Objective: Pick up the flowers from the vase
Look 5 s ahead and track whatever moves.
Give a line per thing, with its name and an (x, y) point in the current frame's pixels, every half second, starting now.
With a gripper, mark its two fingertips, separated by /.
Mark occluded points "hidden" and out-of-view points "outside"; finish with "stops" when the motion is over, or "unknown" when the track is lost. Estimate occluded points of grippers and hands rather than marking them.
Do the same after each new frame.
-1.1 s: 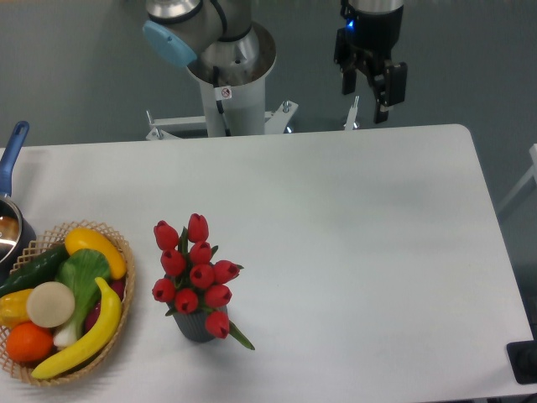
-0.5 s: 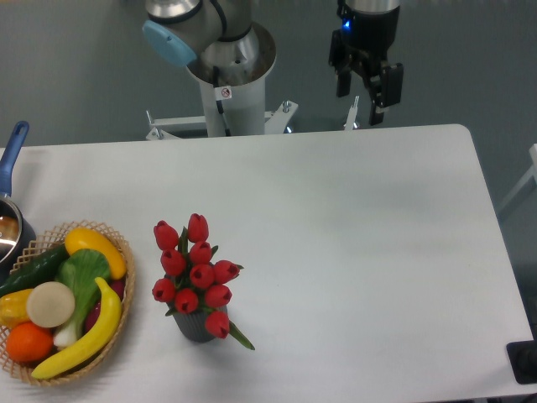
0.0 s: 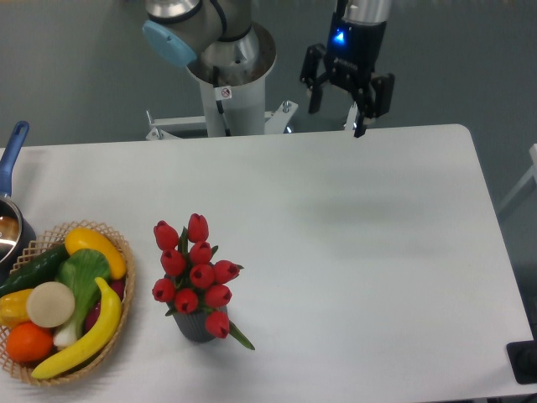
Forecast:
gripper: (356, 134)/(313, 113) (329, 153)/(282, 132) (294, 190)/(250, 164) (278, 201)/(233, 171) (276, 218)/(233, 186) (260, 245)/(221, 210) (249, 268)/(213, 230) (240, 281)/(205, 241) (227, 290)/(194, 249) (213, 299)/(183, 256) (206, 300)/(178, 259)

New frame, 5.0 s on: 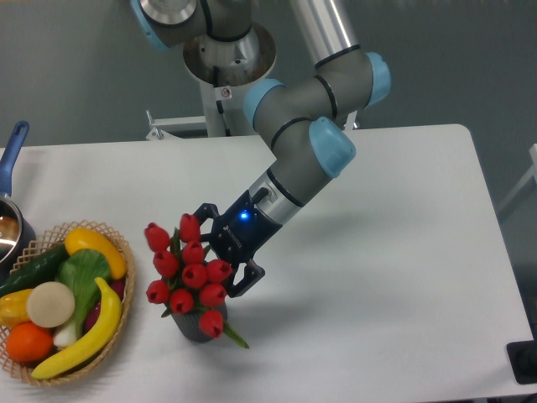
red tulip bouquet: (190, 280) (188, 278) (188, 280) (188, 280) (187, 278) (182, 267) (181, 257) (184, 244) (189, 229) (201, 200) (284, 173)
gripper: (206, 300)/(178, 259) (201, 297)/(180, 266) (199, 294)/(181, 268) (197, 292)/(182, 270) (197, 289)/(184, 270) (190, 279)/(175, 259) (186, 270)/(169, 249) (185, 256)/(166, 236) (195, 249)/(173, 229) (203, 221)/(177, 199) (271, 203)/(242, 184)

